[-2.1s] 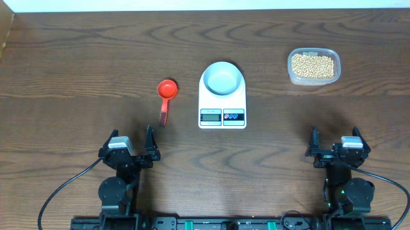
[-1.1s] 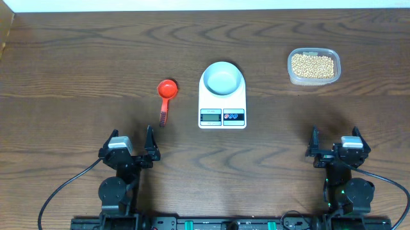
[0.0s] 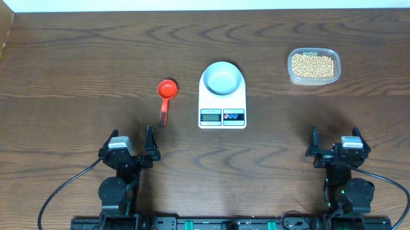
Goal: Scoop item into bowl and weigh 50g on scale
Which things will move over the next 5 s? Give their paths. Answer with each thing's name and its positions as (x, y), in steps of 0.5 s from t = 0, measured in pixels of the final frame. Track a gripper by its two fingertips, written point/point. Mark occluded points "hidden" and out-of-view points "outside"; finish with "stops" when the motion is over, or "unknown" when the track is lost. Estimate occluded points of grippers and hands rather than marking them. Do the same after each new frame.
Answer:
robot's left gripper: (118, 131)/(150, 129) (118, 131)/(150, 129) (118, 131)/(150, 129) (118, 131)/(150, 129) (118, 131)/(150, 129) (118, 131)/(150, 129) (111, 127)/(145, 125) (106, 110)/(142, 106) (106, 79)/(143, 78) (120, 77)/(152, 77) (128, 86)/(158, 85)

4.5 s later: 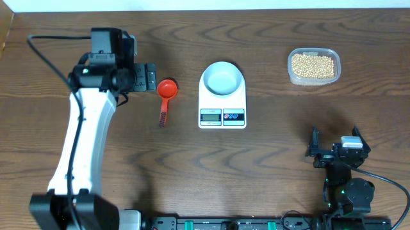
robot's left gripper: (120, 77)/(152, 77) (128, 86)/(158, 85) (138, 85)/(165, 86) (140, 90)/(167, 90) (141, 89)/(167, 89) (142, 92)/(168, 93) stops

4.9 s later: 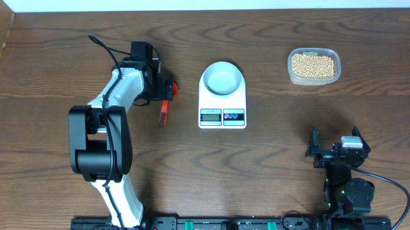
red measuring scoop: (166, 98) (166, 98) (166, 98) (164, 100) (162, 102) (161, 101) (159, 96) (157, 90) (169, 96) (175, 104) (176, 103)
robot's left gripper: (142, 94)/(169, 94) (142, 94)/(169, 94) (147, 94)/(163, 94) (153, 94)/(158, 94) (155, 94)/(156, 94) (155, 94)/(156, 94) (148, 75)/(149, 75) (142, 79)/(143, 78) (157, 99)/(158, 98) (164, 113)/(165, 111) (165, 111)/(165, 110)

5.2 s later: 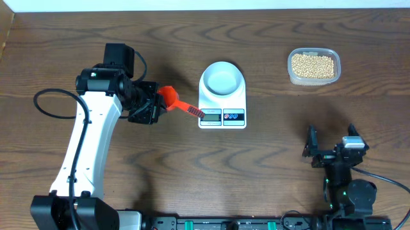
red measuring scoop: (176, 102) (176, 100) (180, 95) (195, 89) (213, 89) (220, 86) (227, 87) (229, 88) stops
robot's left gripper: (165, 109)/(165, 108) (166, 108)/(166, 107) (166, 106)/(166, 105) (186, 98)/(186, 97) (206, 98)/(206, 96) (212, 96)/(212, 95) (217, 97)/(217, 96) (218, 98)/(218, 97) stops
robot's right gripper: (310, 127)/(347, 126) (307, 108)/(344, 104) (279, 83)/(298, 80) (250, 78)/(264, 85) (238, 80)/(252, 86) (233, 86)/(246, 91) (234, 90)/(243, 94) (236, 90)/(242, 93) stops

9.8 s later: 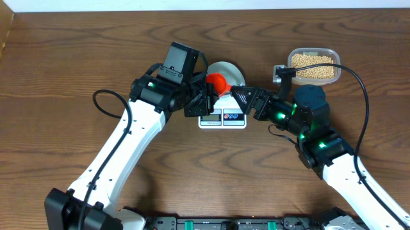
red measuring scoop: (225, 86) (229, 89) (232, 90) (234, 91) (234, 91) (241, 87) (260, 78) (287, 70) (299, 67) stops
robot's left gripper: (218, 97)/(218, 96) (222, 99)/(222, 98) (223, 100)/(223, 99) (223, 100)/(223, 99) (221, 105)/(221, 92) (209, 104)/(215, 75) (195, 83)/(218, 66) (203, 82)/(205, 81) (206, 91)/(207, 90) (222, 101)/(223, 101) (225, 116)/(226, 116)
robot's right gripper: (232, 89)/(246, 92) (233, 88)/(244, 91) (236, 89)/(241, 90) (238, 90)/(238, 90) (239, 90)/(239, 90) (246, 86)/(246, 86) (263, 77)/(263, 77) (289, 63)/(289, 63) (299, 64)/(299, 64) stops

